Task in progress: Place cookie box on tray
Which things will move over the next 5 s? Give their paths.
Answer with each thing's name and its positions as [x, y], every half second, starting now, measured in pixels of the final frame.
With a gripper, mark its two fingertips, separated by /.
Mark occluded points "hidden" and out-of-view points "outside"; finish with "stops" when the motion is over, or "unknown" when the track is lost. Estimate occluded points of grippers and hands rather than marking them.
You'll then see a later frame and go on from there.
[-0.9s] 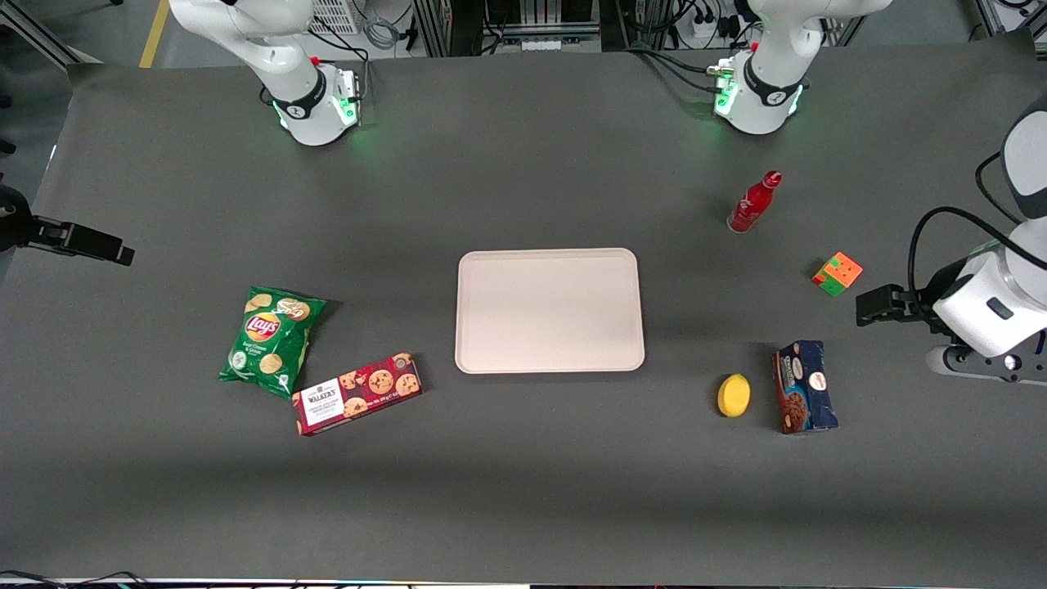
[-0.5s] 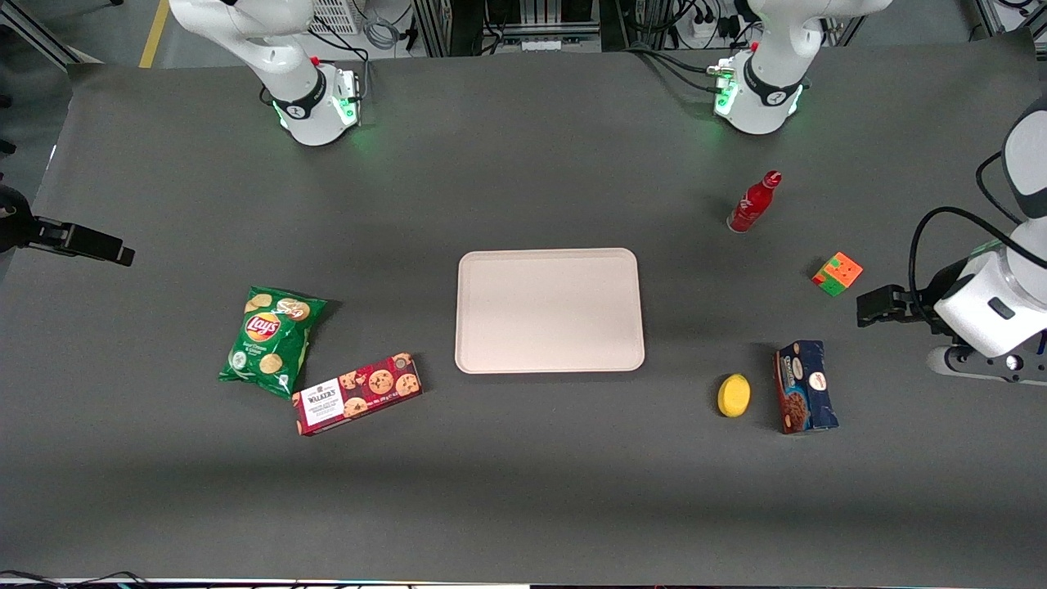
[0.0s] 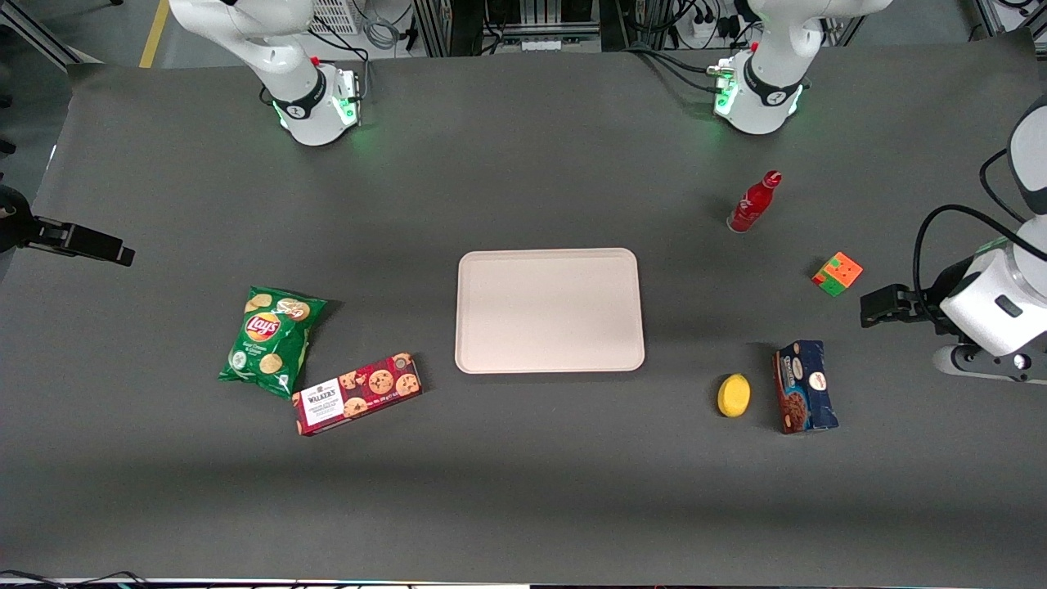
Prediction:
blue cookie box: [805, 386] [805, 386] [805, 386] [805, 386] [805, 386] [805, 386] [805, 386] [805, 386] [806, 387] [825, 385] [865, 363]
right gripper: [862, 313]/[882, 301] [862, 313]/[882, 301] [861, 313]/[881, 301] [856, 315]/[876, 304] [831, 334]/[859, 327] [798, 357]/[836, 353] [780, 370]/[823, 367] [773, 378]/[817, 375] [778, 381]/[816, 378] [807, 379]/[840, 376] [854, 358]/[889, 355]

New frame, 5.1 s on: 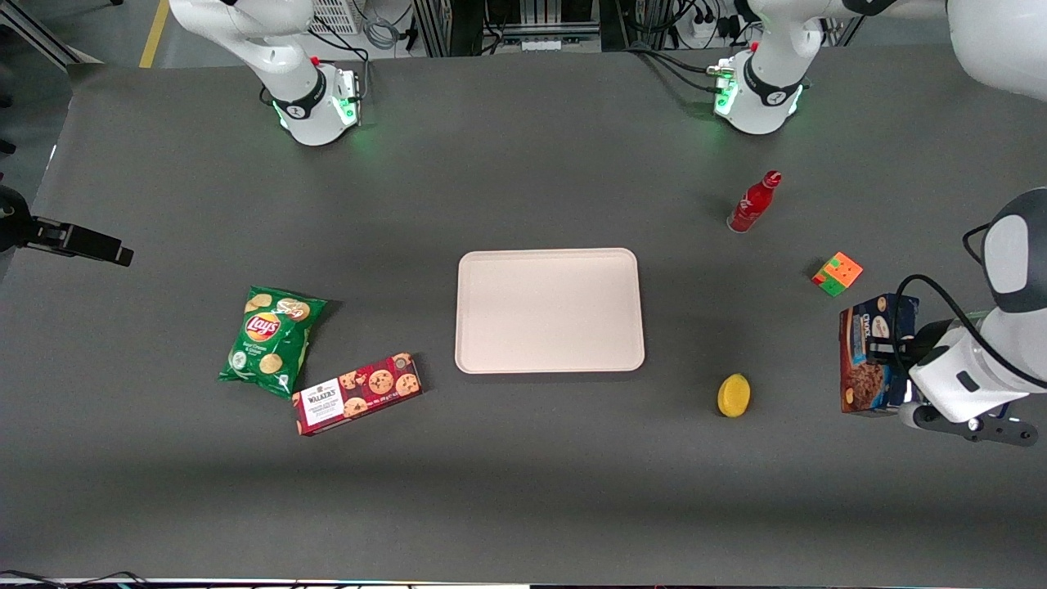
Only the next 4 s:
blue cookie box: [877, 353] [760, 313] [639, 256] [620, 269] [612, 280] [625, 304] stops
right gripper: [867, 349]/[903, 345] [755, 314]/[791, 308] [618, 253]/[654, 251] [603, 266]/[637, 265] [597, 276]/[630, 276] [610, 300]/[641, 300] [607, 304]/[638, 304] [594, 301]/[644, 304] [589, 299]/[646, 303]

